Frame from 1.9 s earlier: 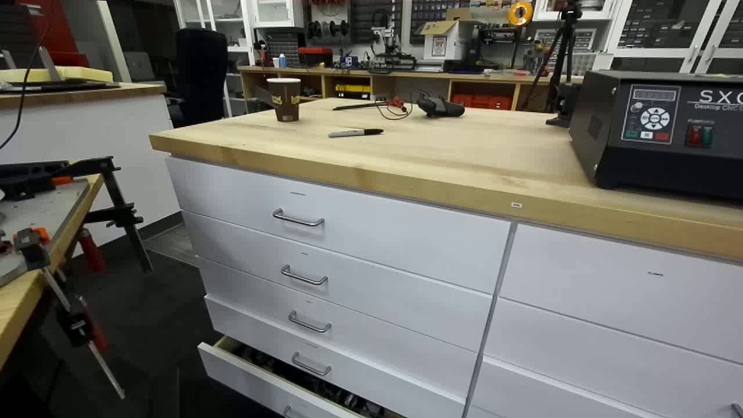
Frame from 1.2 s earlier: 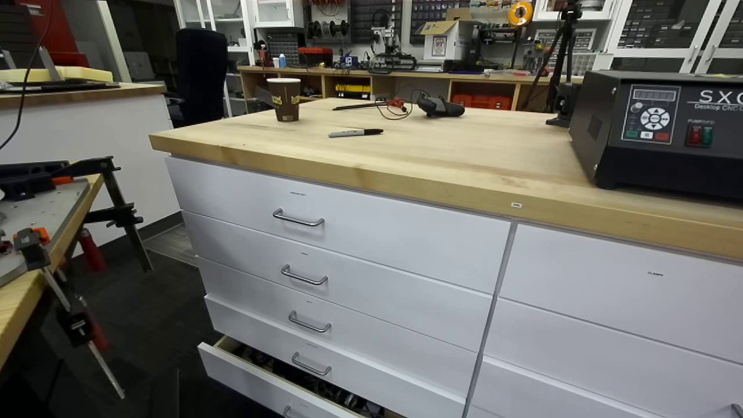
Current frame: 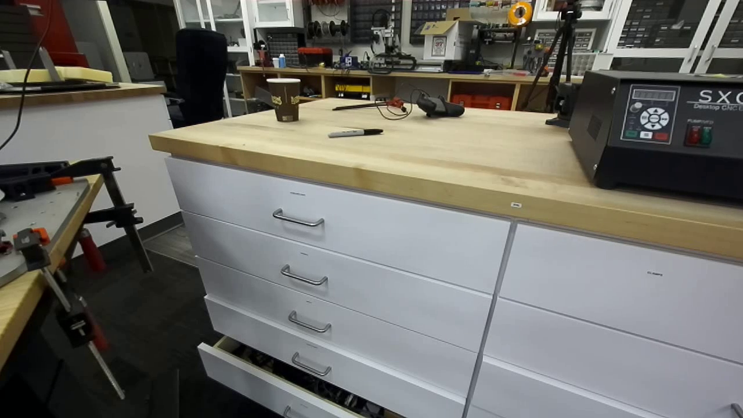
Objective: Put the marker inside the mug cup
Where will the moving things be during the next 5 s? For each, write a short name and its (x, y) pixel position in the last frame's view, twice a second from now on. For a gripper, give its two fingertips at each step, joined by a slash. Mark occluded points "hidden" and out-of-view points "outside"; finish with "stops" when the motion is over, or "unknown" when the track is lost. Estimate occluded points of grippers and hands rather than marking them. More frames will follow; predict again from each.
gripper: outside outside/(309, 8) (332, 53)/(314, 56) (337, 77)/(320, 77) (356, 84)/(340, 84) (350, 113)/(337, 110) (352, 114)/(340, 110) (352, 120)/(341, 117) (346, 138)/(338, 135) (345, 133)/(343, 133) (341, 104)/(340, 104)

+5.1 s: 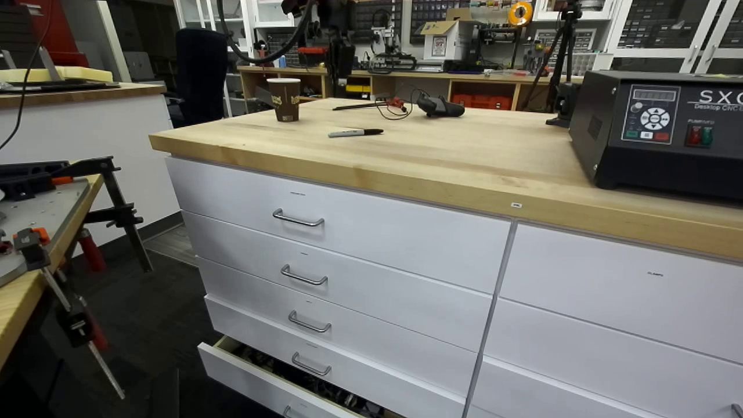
grey marker with black cap: (355, 132) (355, 132) (355, 132) (355, 132) (355, 132) (355, 132) (355, 132) (355, 132) (358, 128) (358, 111) (343, 83)
gripper: (342, 99)/(339, 99) (339, 100)/(331, 100) (334, 114)/(322, 113) (328, 126)/(321, 125) (328, 127)/(319, 126) (328, 130)/(325, 129) (334, 134)/(328, 132) (340, 135)/(336, 134) (344, 132)/(342, 132) (347, 121)/(344, 120) (336, 82)/(334, 82)

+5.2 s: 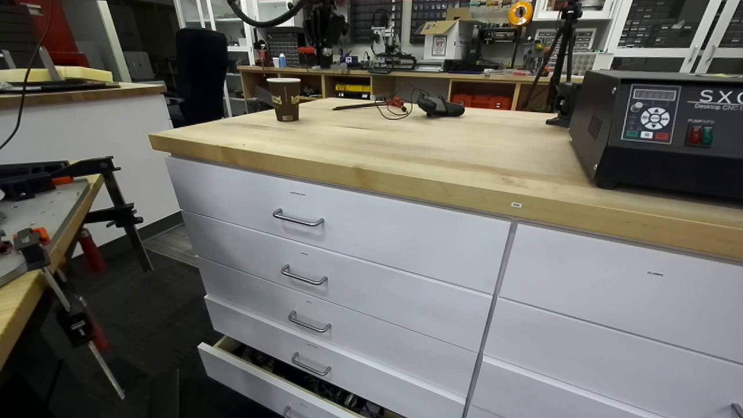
grey marker with black cap: (334, 70) (294, 53) (267, 49) (257, 50) (252, 52) (246, 54) (256, 64) (266, 70) (273, 74) (277, 81) (281, 88)
gripper: (326, 69)/(323, 69) (291, 52)/(288, 52) (265, 48)/(261, 48) (257, 48)/(253, 48) (246, 48)/(242, 48) (239, 51)/(234, 51) (244, 60)/(240, 60) (254, 63)/(250, 64) (264, 66)/(260, 66) (272, 67)/(266, 67) (289, 53)/(270, 55)

